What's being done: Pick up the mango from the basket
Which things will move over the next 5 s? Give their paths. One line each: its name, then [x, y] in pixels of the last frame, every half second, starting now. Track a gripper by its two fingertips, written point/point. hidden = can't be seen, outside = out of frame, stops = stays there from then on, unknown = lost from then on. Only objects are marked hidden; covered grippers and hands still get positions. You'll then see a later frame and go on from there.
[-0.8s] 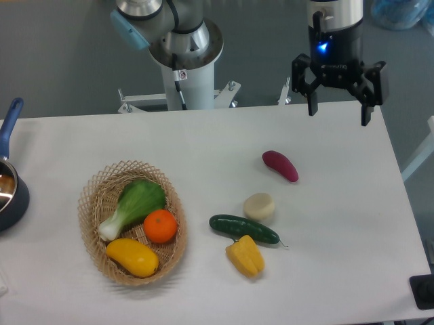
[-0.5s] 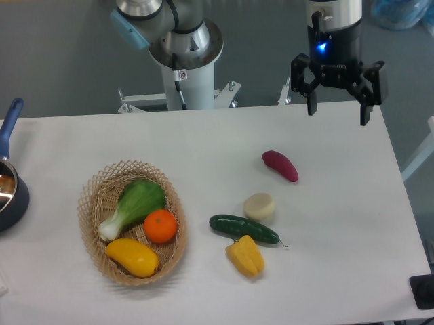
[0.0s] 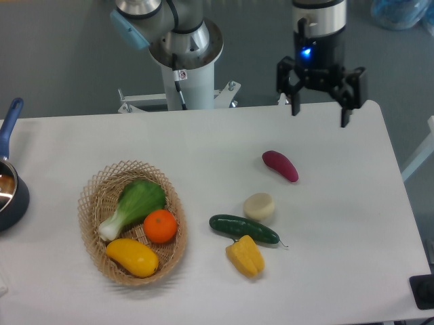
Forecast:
gripper: [352, 116]/[305, 108] [303, 128]/[257, 124] [251, 155]/[206, 156] [200, 209]/[157, 215] [174, 230]/[132, 237] [167, 245]/[128, 259] [169, 248]/[131, 263] [172, 250]/[135, 265] [171, 252]/[134, 268] [170, 255]/[141, 268] [164, 257]/[144, 265]

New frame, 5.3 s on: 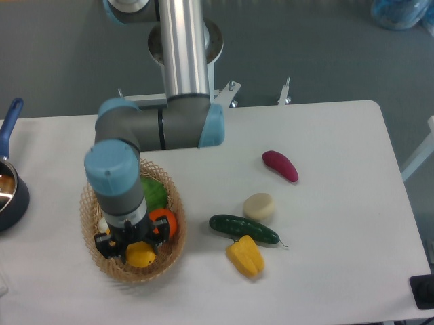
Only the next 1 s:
yellow mango: [135, 250] [182, 243] [230, 235]
gripper: [161, 252]/[140, 260] [174, 245]/[150, 249] [255, 236]/[230, 237]

